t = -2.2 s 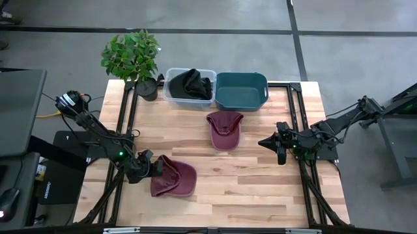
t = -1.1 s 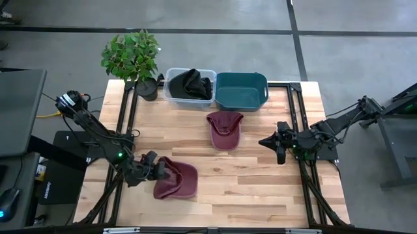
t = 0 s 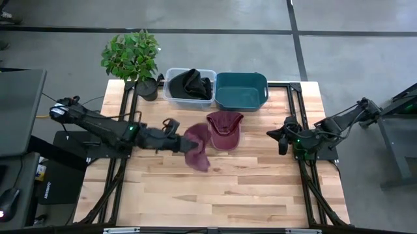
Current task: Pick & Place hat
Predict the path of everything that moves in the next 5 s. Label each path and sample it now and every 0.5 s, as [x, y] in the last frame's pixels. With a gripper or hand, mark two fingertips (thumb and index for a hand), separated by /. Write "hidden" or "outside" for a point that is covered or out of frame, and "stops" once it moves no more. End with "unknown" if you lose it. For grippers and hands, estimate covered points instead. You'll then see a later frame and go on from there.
maroon cap: [197, 146] [219, 128] [237, 107] [243, 84] [249, 82] [251, 78] [251, 78] [251, 79] [251, 81] [251, 85] [251, 89]
robot's left gripper: [199, 144]/[199, 144] [225, 131]/[225, 131] [239, 104]/[239, 104] [243, 79]/[243, 79] [249, 78]/[249, 78] [252, 69]/[252, 69] [253, 76]/[253, 76] [253, 75]/[253, 75] [253, 75]/[253, 75] [250, 80]/[254, 77] [249, 81]/[255, 77]
robot's right gripper: [266, 134]/[266, 134] [270, 132]/[270, 132] [273, 131]/[273, 131] [272, 125]/[272, 125] [265, 126]/[265, 126] [264, 129]/[264, 129] [264, 131]/[264, 131] stops

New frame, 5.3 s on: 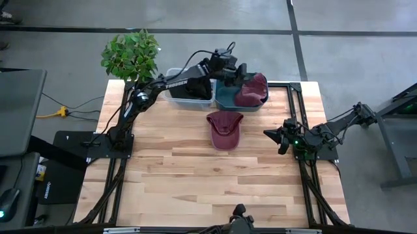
robot's left gripper: [251, 80]/[254, 78] [253, 83]/[255, 82] [257, 89]/[257, 89] [250, 93]/[250, 93] [232, 117]/[232, 117] [213, 131]/[213, 131] [206, 140]/[206, 140] [209, 137]/[214, 136] [209, 127]/[221, 122] [208, 125]/[220, 120] [209, 129]/[221, 124]
robot's right gripper: [263, 132]/[263, 132] [263, 132]/[263, 132] [263, 132]/[263, 132] [264, 130]/[264, 130] [275, 118]/[275, 118] [290, 109]/[290, 109] [295, 108]/[295, 108] stops

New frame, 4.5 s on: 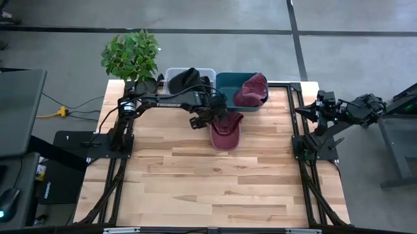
maroon cap: [225, 130] [225, 130] [226, 132] [228, 134] [235, 137] [241, 130] [246, 119] [251, 108] [253, 105] stops
robot's left gripper: [208, 125]/[220, 120] [209, 130]/[221, 124] [212, 137]/[219, 134] [218, 139]/[218, 139] [225, 139]/[225, 139] [228, 126]/[228, 126] [228, 114]/[228, 114] [235, 101]/[235, 101] [237, 98]/[237, 98] stops
robot's right gripper: [294, 111]/[294, 111] [294, 110]/[294, 110] [294, 110]/[294, 110] [294, 112]/[294, 112] [294, 115]/[294, 115] [293, 117]/[293, 115] [283, 124]/[283, 115] [271, 113]/[274, 101] [268, 105]/[271, 94] [268, 105]/[270, 94] [257, 102]/[257, 91]

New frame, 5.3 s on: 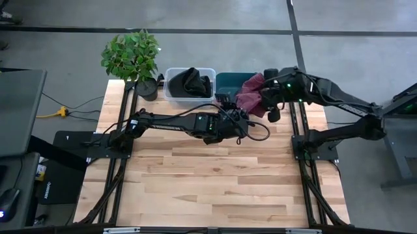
maroon cap: [252, 105] [252, 105] [252, 106] [253, 106] [251, 102] [249, 95] [247, 90] [245, 89] [243, 89] [240, 91] [239, 91]
human hand: outside outside outside outside outside outside [306, 233]/[299, 230] [293, 231]/[283, 223] [279, 225]/[267, 211] [271, 224]/[258, 211] [272, 224]/[258, 209]
robot's left gripper: [237, 98]/[237, 98] [237, 98]/[237, 98] [237, 98]/[237, 99] [240, 101]/[240, 104] [239, 98]/[243, 110] [219, 102]/[225, 114] [213, 116]/[221, 126] [221, 122]/[230, 131] stops
robot's right gripper: [252, 103]/[251, 92] [247, 101]/[246, 93] [247, 98]/[247, 98] [249, 99]/[249, 99] [252, 93]/[252, 93] [256, 84]/[256, 84] [252, 72]/[252, 72] [241, 72]/[241, 72] [237, 71]/[237, 71] [231, 78]/[231, 78] [233, 77]/[232, 76]

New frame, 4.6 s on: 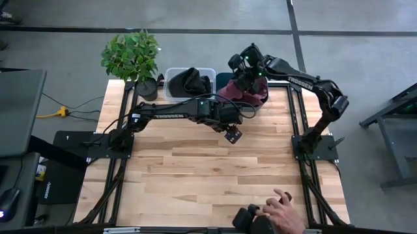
human hand: [270, 225]/[256, 212] [273, 224]/[259, 209] [276, 225]/[264, 208] [279, 228]/[268, 211] [287, 233]/[278, 212] outside outside outside outside outside outside
robot's left gripper: [223, 124]/[233, 132] [223, 124]/[232, 132] [223, 124]/[232, 132] [223, 124]/[233, 132] [221, 122]/[230, 131] [216, 118]/[225, 127] stops
robot's right gripper: [231, 78]/[231, 78] [233, 76]/[233, 75] [237, 79]/[236, 78] [239, 81]/[238, 78] [244, 81]/[243, 71] [249, 84]/[253, 76] [245, 90]/[252, 86] [248, 87]/[255, 84] [244, 95]/[252, 93] [237, 87]/[243, 87] [244, 83]/[248, 82]

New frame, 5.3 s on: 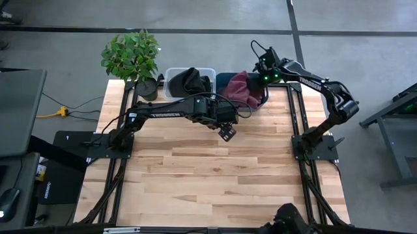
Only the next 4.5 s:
robot's right gripper: [249, 85]/[252, 84] [252, 95]/[253, 94] [244, 101]/[244, 101] [247, 98]/[247, 98] [252, 108]/[252, 108] [255, 97]/[255, 97] [254, 110]/[254, 110] [251, 104]/[251, 104] [252, 100]/[252, 100] [251, 95]/[251, 95]

